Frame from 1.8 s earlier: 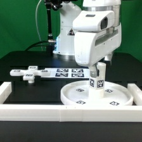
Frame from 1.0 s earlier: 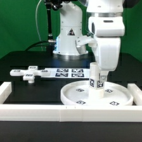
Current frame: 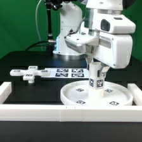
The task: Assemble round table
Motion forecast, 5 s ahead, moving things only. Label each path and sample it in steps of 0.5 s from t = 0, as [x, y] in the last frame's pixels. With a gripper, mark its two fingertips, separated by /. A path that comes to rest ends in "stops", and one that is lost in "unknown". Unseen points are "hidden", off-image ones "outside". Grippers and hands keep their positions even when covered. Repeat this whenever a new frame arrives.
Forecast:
gripper: [101, 77]/[91, 71] [99, 77]/[93, 72] [94, 76]/[98, 72] [93, 76]/[103, 73] [92, 75]/[105, 74] [91, 74]/[106, 75] [92, 73]/[106, 75] [94, 73]/[105, 76] [98, 73]/[101, 77] [101, 73]/[99, 77] [101, 72]/[101, 78]

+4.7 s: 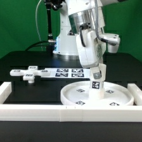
gripper: [101, 73]/[99, 77] [100, 72]/[103, 78] [93, 74]/[110, 77] [91, 75]/[114, 75] [89, 76]/[114, 73] [91, 77]/[112, 73] [96, 79]/[109, 72] [101, 79]/[106, 72] [101, 79]/[99, 72] [100, 79]/[96, 73] [99, 79]/[96, 74]

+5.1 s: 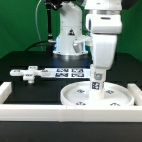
gripper: [99, 79]/[97, 74] [95, 78]/[101, 74] [93, 78]/[103, 75] [89, 78]/[105, 74] [76, 67]/[92, 63] [71, 68]/[86, 64] [43, 68]/[58, 63] [28, 69]/[42, 65] [23, 68]/[37, 64] [20, 69]/[36, 66] [22, 72]/[37, 68]

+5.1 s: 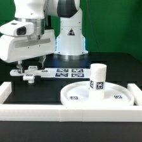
white cross-shaped table base: [31, 74] [31, 74] [31, 74] [30, 74] [30, 73] [52, 61] [74, 52] [89, 53] [96, 53] [98, 55] [99, 55]
gripper: [22, 73]/[37, 68] [22, 74]/[37, 70] [22, 75]/[37, 71] [22, 77]/[37, 72] [24, 76]/[35, 73] [43, 64]/[52, 60] [65, 49]/[77, 47] [84, 54]/[97, 52] [90, 54]/[102, 51] [91, 56]/[103, 54] [93, 56]/[105, 53]

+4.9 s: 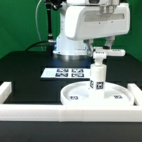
white cross-shaped table base: [99, 55] [99, 58] [99, 61] [99, 62] [99, 62] [100, 62] [99, 62] [100, 63] [100, 63] [99, 63] [99, 63]
gripper: [93, 55]/[105, 53] [93, 59]/[104, 57] [93, 64]/[104, 61] [93, 64]/[104, 61] [92, 64]/[104, 61] [91, 63]/[108, 62] [92, 62]/[108, 63] [94, 62]/[107, 64] [97, 62]/[103, 65] [99, 61]/[100, 65] [101, 59]/[103, 64]

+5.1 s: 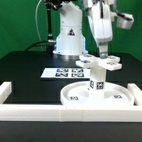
gripper: [101, 55]/[104, 60] [105, 48]/[108, 51] [98, 50]/[116, 51] [94, 52]/[118, 50] [94, 52]/[120, 50] [93, 52]/[115, 49] [94, 53]/[111, 49] [99, 56]/[105, 52] [98, 62]/[100, 57] [97, 65]/[100, 59] [97, 64]/[99, 60]

